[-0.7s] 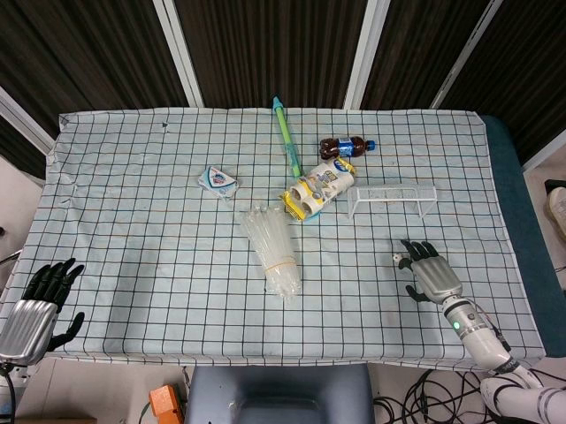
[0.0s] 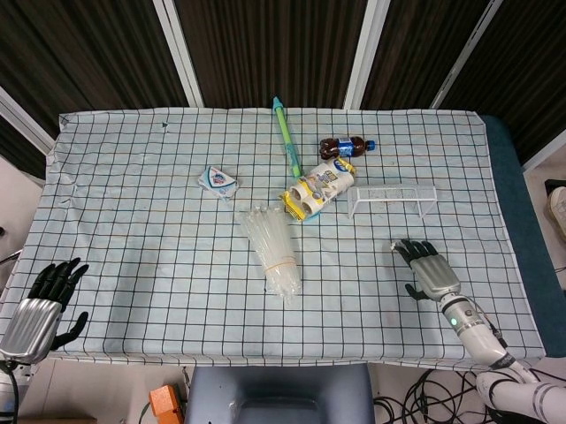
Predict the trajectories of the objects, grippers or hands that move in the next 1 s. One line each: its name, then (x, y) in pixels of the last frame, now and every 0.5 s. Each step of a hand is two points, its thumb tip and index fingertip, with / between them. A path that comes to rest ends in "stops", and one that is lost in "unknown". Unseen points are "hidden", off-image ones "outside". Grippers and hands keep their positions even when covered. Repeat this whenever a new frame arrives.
miniature soccer ball: (395, 246) (387, 221) (386, 218)
right robot hand: (408, 285)/(395, 247) (415, 261)/(410, 218) (436, 283)/(433, 232)

